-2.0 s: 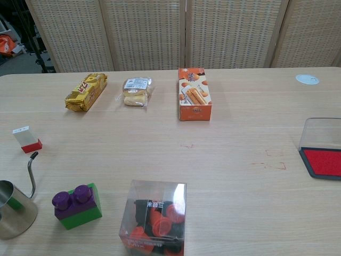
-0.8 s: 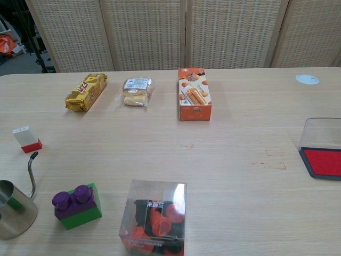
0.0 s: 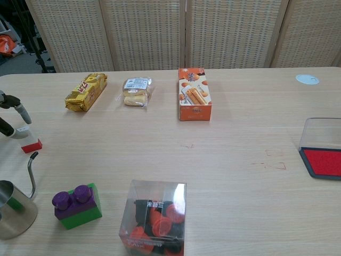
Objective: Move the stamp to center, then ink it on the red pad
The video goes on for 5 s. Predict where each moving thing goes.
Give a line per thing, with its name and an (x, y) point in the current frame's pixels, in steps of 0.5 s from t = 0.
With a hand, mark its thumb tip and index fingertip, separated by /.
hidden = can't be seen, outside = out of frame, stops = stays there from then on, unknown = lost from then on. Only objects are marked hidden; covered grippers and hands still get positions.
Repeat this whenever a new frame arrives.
white and red stamp: (28, 140) (28, 139) (31, 130) (88, 110) (158, 121) (177, 127) (178, 135) stops
left robot hand: (27, 135)/(29, 122) (26, 137)/(26, 128) (29, 127)/(29, 118) (85, 109)/(89, 98) (158, 119)/(161, 108) (177, 125)/(180, 114) (179, 135)/(180, 124) (177, 135)/(180, 120) (158, 116)/(162, 78) (74, 59)/(72, 0) outside

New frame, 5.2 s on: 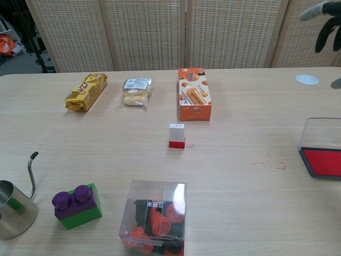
white and red stamp: (177, 136) (177, 136) (177, 136) (177, 136) (177, 136) (177, 136) (178, 135) (178, 128) (219, 118) (300, 126) (335, 140)
right robot hand: (332, 85)/(300, 18) (239, 101)/(223, 68) (202, 121)/(197, 103) (188, 129)/(186, 117) (183, 132)/(182, 122) (181, 134)/(181, 124) (181, 132)/(180, 124) (181, 123)/(179, 116) (225, 111)/(222, 104) (289, 111)/(285, 103) outside

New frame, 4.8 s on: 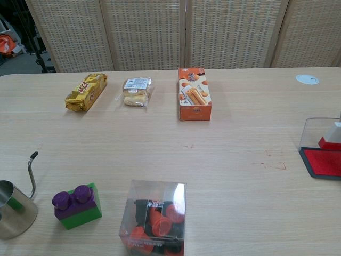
white and red stamp: (333, 137) (338, 144) (338, 149) (337, 139) (299, 129) (259, 145) (259, 152) (258, 156) stops
right robot hand: outside outside outside outside (312, 123)/(307, 115) (267, 140)/(264, 132) (266, 146)/(263, 139) (266, 151)/(262, 143) (266, 153)/(261, 145) (268, 161)/(254, 141) (288, 130)/(268, 90)

